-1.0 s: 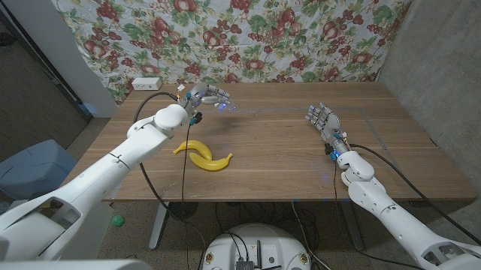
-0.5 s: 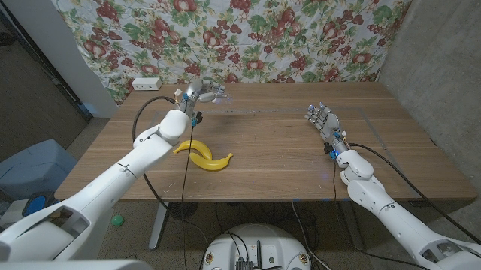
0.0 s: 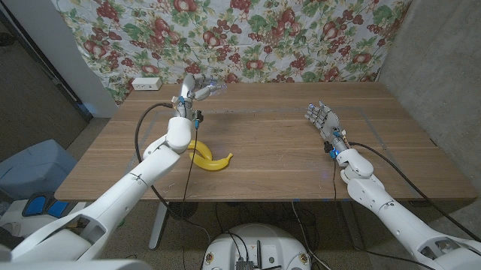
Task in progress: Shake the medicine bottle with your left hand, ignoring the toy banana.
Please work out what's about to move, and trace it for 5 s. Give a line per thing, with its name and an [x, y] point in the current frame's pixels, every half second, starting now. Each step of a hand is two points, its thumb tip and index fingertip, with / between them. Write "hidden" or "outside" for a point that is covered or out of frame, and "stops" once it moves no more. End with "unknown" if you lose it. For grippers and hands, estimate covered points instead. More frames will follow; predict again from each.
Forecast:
clear medicine bottle with white cap: [216, 89] [216, 91] [216, 96] [215, 103] [213, 110] [212, 117] [213, 122] [213, 126] [212, 128] [212, 128] [212, 124]
left robot hand: [220, 87]/[216, 79] [221, 89]/[217, 82] [221, 93]/[219, 86] [220, 100]/[220, 93] [217, 107]/[219, 102] [213, 117]/[218, 110] [211, 122]/[218, 115] [209, 125]/[217, 120] [207, 126]/[216, 122] [207, 126]/[216, 122] [207, 122]/[216, 118]

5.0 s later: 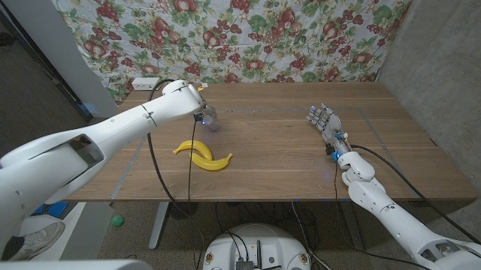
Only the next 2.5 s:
clear medicine bottle with white cap: [212, 124] [219, 131] [226, 139] [225, 140] [222, 140] [220, 140]
left robot hand: [207, 122]/[216, 118] [215, 112]/[215, 107] [222, 102]/[214, 96] [221, 98]/[213, 90] [218, 95]/[213, 84] [214, 92]/[213, 79]

